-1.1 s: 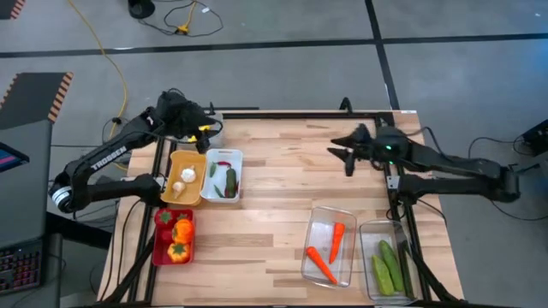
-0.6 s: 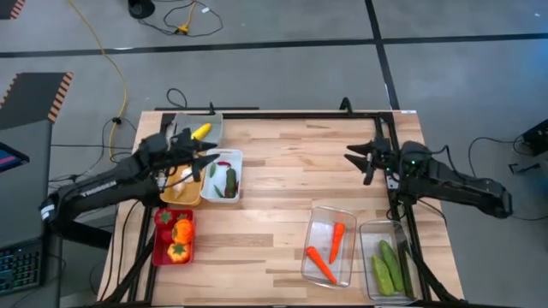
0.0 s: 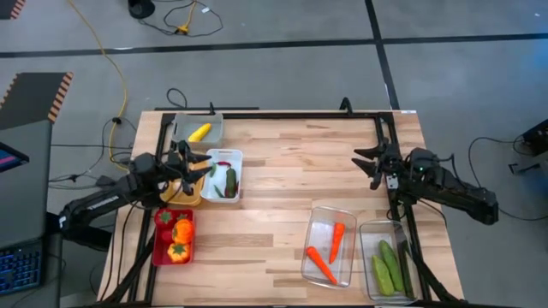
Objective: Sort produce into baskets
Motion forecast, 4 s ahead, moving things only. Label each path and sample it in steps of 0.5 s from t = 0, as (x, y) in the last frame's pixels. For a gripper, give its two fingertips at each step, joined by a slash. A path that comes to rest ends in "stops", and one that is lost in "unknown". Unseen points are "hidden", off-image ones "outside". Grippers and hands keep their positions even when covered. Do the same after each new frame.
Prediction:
robot's right gripper: (351, 159)/(353, 150) (350, 163)/(353, 154) (344, 164)/(347, 156) stops

